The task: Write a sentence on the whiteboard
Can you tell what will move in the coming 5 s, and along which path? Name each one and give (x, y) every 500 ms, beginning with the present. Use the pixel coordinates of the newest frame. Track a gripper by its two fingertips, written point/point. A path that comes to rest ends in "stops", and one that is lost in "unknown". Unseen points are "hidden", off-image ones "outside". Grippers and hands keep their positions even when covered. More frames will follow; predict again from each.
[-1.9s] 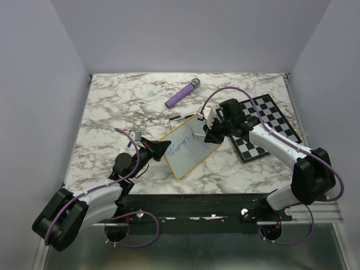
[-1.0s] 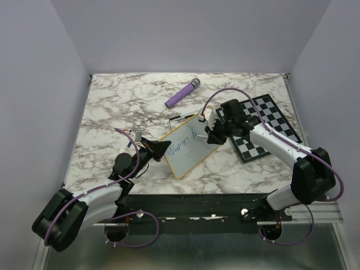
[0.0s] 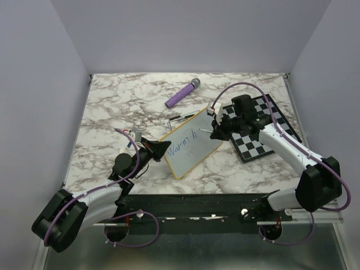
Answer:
robot's right gripper: (211, 136)/(211, 135) (211, 136)/(211, 135) (210, 138)/(211, 137) (209, 140)/(210, 139) (209, 141)/(209, 140) (210, 139)/(211, 138) (209, 138)/(210, 137) (208, 139)/(208, 138) (209, 143)/(210, 142) (211, 137)/(211, 136) (212, 135)/(213, 134)

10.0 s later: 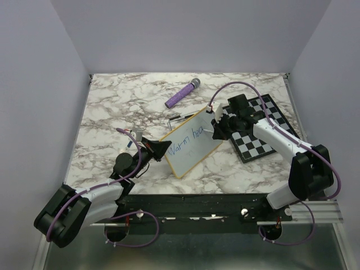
white marker pen: (214, 132) (214, 131) (214, 130) (214, 130) (215, 132) (214, 130) (216, 127) (215, 126) (217, 125) stops
robot's right gripper: (214, 137)/(215, 136) (216, 138)/(216, 137) (215, 133)/(215, 133) (214, 134)/(215, 133) (215, 136)/(216, 135) (215, 136)/(216, 135) (216, 131)/(217, 131) (214, 129)/(214, 128) (218, 129)/(218, 128) stops

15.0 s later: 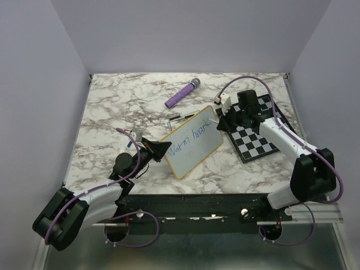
white marker pen: (218, 123) (219, 126) (219, 129) (220, 131) (223, 120) (222, 122) (222, 123) (222, 126) (222, 127) (222, 129) (220, 130)
robot's right gripper: (218, 127)/(219, 126) (218, 129)/(219, 128) (219, 134)/(220, 133) (221, 136)/(221, 135) (223, 125)/(224, 124) (223, 127)/(224, 126) (222, 128)/(223, 127) (222, 131)/(223, 130) (224, 131)/(225, 130) (223, 134)/(224, 133) (220, 130)/(220, 129)

